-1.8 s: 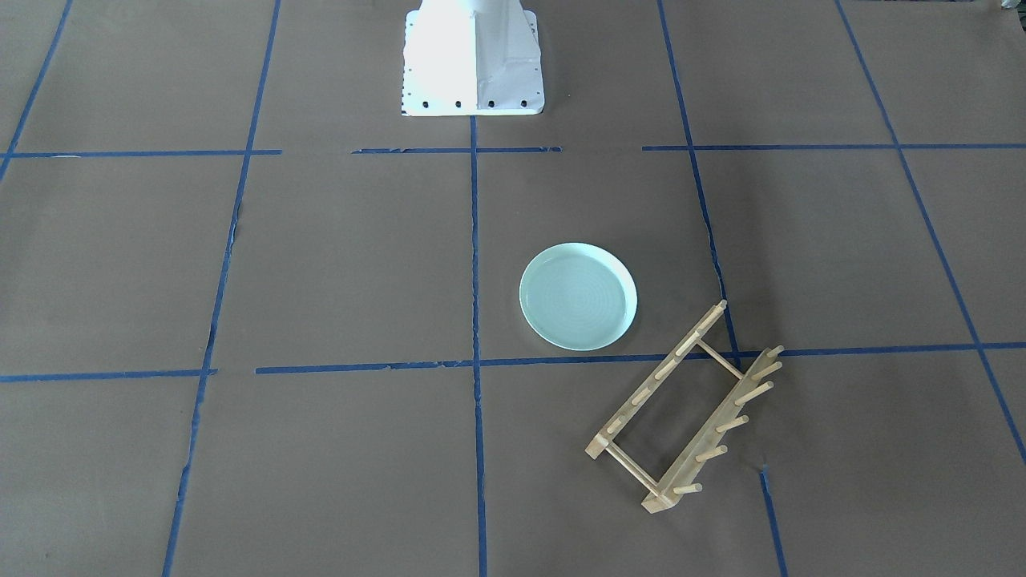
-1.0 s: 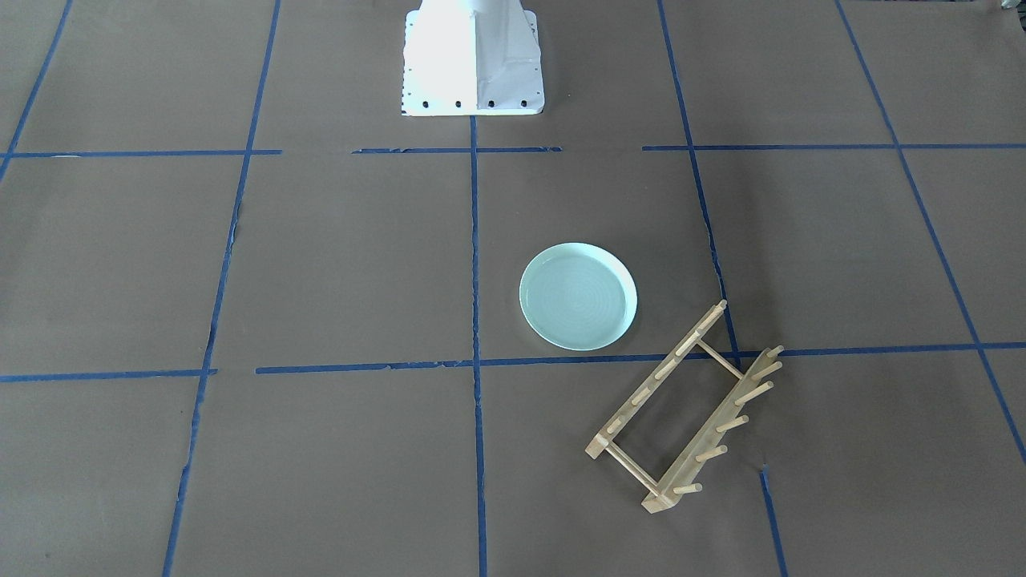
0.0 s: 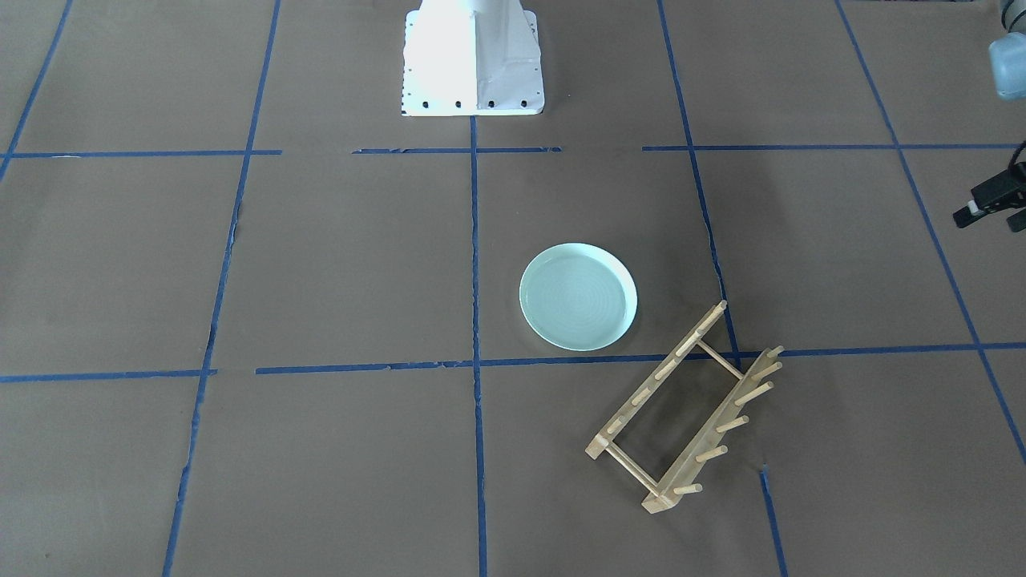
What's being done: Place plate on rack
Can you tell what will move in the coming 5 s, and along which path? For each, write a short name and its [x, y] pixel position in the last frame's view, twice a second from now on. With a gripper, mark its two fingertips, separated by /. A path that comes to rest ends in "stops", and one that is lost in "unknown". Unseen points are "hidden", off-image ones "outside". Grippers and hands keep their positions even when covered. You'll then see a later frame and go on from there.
light green plate: [577, 297] [577, 297] [577, 297] [577, 297] [577, 297] [577, 297] [575, 296] [564, 294] [556, 294] [628, 346] [700, 399]
robot's left gripper: [1001, 228]/[952, 223] [786, 244]/[736, 250] [622, 254]/[564, 267] [558, 286]/[500, 297] [553, 301]/[502, 307] [551, 303]/[507, 307] [542, 303]/[516, 307] [513, 295]/[512, 296] [502, 292]/[500, 292] [663, 351]/[662, 351] [765, 414]/[765, 414]

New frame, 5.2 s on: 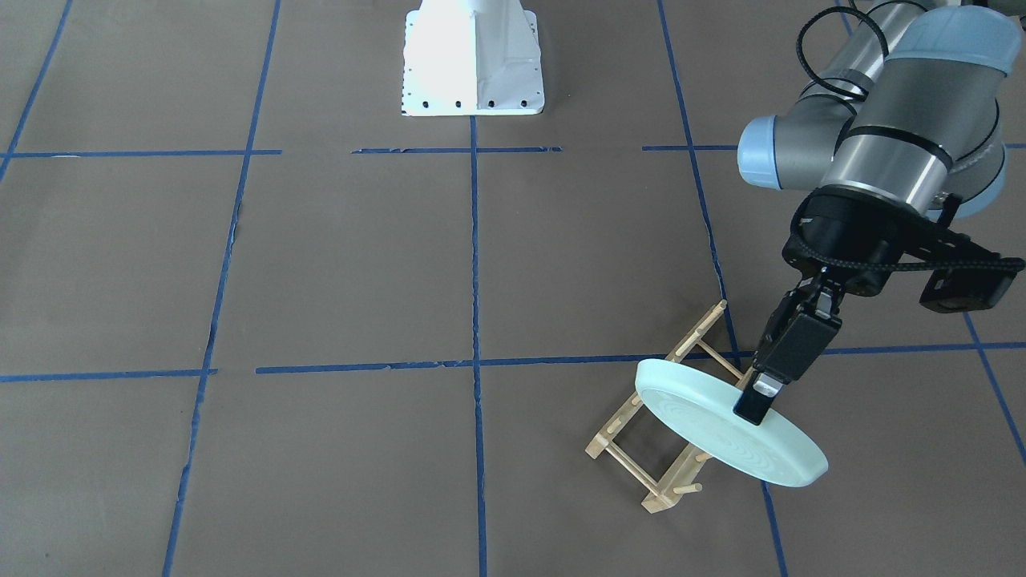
light green plate: [731, 422] [713, 419] [696, 416] [686, 416] [683, 417] [684, 421] [683, 429] [681, 438] stops
robot's left gripper: [747, 420]/[747, 420] [702, 406]/[702, 407] [685, 409]/[685, 409] [684, 412]/[683, 412] [680, 410]/[680, 411] [680, 415]/[679, 416] [678, 422]/[678, 422] [700, 423]/[688, 431] [854, 387]/[809, 403] outside/[966, 322] outside

